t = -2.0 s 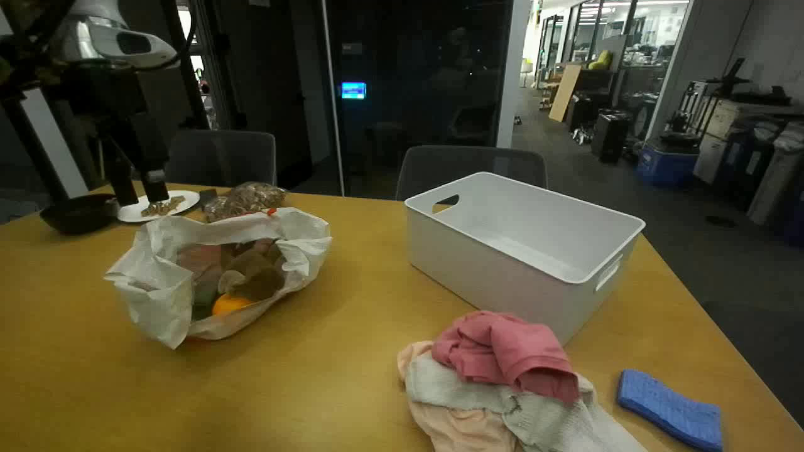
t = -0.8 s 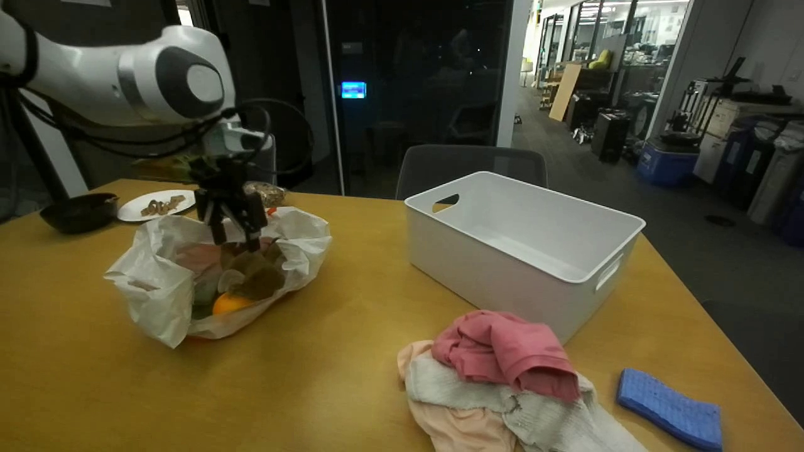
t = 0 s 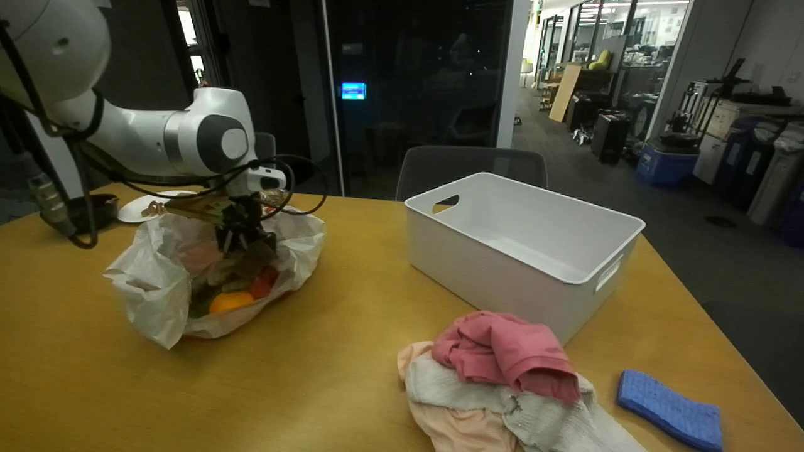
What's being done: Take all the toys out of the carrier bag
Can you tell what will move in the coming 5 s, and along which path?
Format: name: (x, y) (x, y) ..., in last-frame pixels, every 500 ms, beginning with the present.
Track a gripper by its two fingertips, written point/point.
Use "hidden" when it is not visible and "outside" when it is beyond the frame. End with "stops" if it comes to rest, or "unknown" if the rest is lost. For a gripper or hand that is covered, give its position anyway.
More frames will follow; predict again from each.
brown plush animal: (241, 265) (226, 243) (230, 233) (269, 262) (321, 320) (336, 316) (330, 318) (325, 320) stops
yellow tub with orange lid: hidden hidden (232, 275) (262, 313) (318, 362) (331, 357) (325, 354) (320, 350) stops
small red toy fruit: (259, 288) (260, 279) (268, 276) hidden (268, 276) stops
gripper: (261, 277)/(246, 273) (243, 261)/(241, 261) (223, 246)/(221, 246) (273, 300)/(272, 300) (333, 357)/(332, 356) (347, 337)/(342, 334) (348, 268)/(340, 276) (300, 244)/(284, 245) (268, 249)/(239, 245) (265, 273)/(226, 267) (265, 274)/(222, 271)

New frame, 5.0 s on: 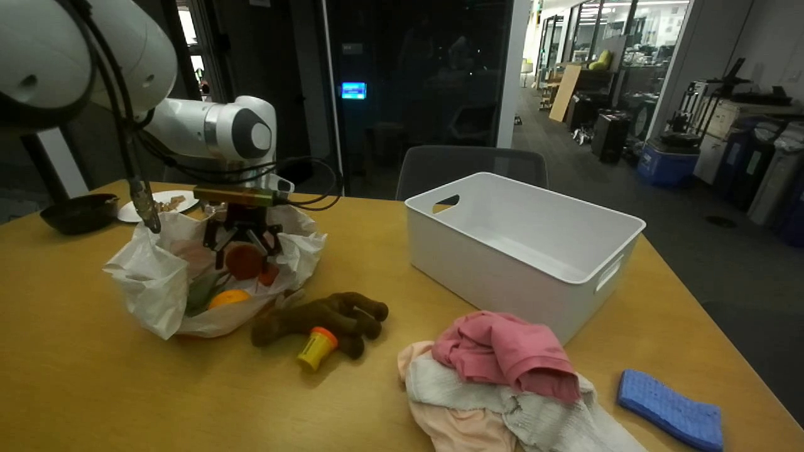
small red toy fruit: (268, 274) (269, 270) (272, 269) (275, 269) (279, 268) (275, 263) (252, 254) (303, 272) (334, 288) (348, 303) (354, 310)
gripper: (265, 274)/(222, 271) (272, 276)/(246, 275) (279, 272)/(262, 272) (299, 261)/(261, 266) (297, 267)/(272, 270) (291, 264)/(271, 267) (258, 247)/(235, 245) (317, 260)/(297, 260) (359, 294)/(342, 294) (360, 269)/(333, 268) (296, 213)/(265, 214)

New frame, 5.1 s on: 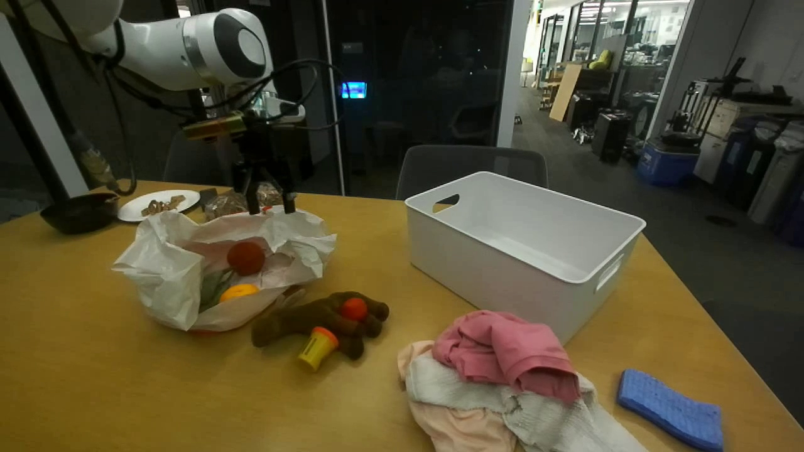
red plush radish with green leaves: (231, 271) (232, 271) (231, 271) (231, 271) (230, 271) (231, 271) (234, 270) (235, 269) (238, 265) (232, 252) (250, 249)
gripper: (292, 214)/(259, 216) (294, 264)/(256, 266) (259, 262)/(217, 267) (257, 265)/(214, 270) (249, 272)/(203, 278) (241, 260)/(196, 265) (260, 266)/(221, 272) (251, 266)/(236, 269) (250, 255)/(248, 255) (244, 236)/(242, 237) (232, 226)/(230, 227)

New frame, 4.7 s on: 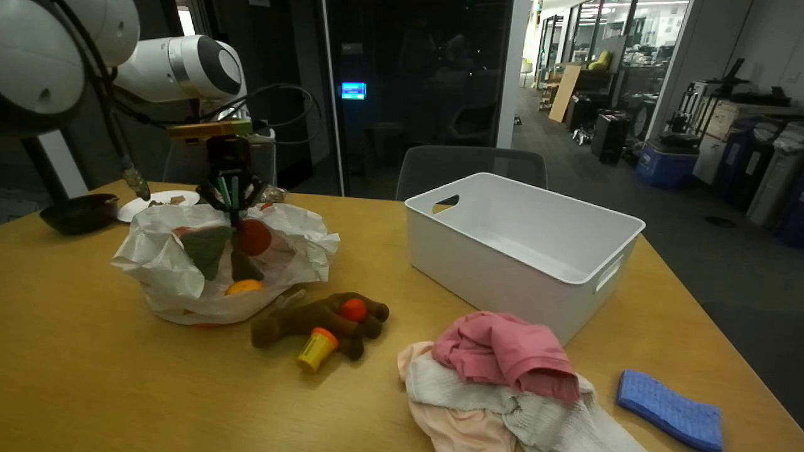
red plush radish with green leaves: (230, 247) (260, 250) (291, 252) (326, 267) (380, 336) (402, 363) stops
gripper: (241, 232)/(239, 232) (238, 224)/(236, 224) (287, 212)/(285, 213) (333, 233)/(328, 237) (321, 225)/(295, 238) (309, 230)/(272, 243) (293, 244)/(252, 254) (275, 244)/(232, 255) (269, 263)/(220, 273) (258, 280)/(208, 290) (260, 289)/(214, 299)

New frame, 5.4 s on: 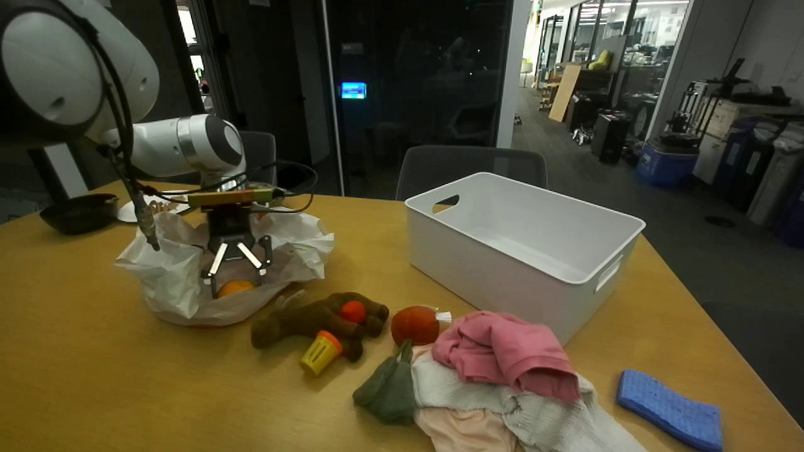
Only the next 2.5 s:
toy orange: (236, 296) (245, 265) (262, 237) (303, 244) (340, 282) (353, 303)
gripper: (259, 291)/(219, 299) (264, 268)/(225, 276) (275, 225)/(237, 234) (320, 232)/(285, 240) (358, 284)/(330, 288) (364, 294)/(334, 298)

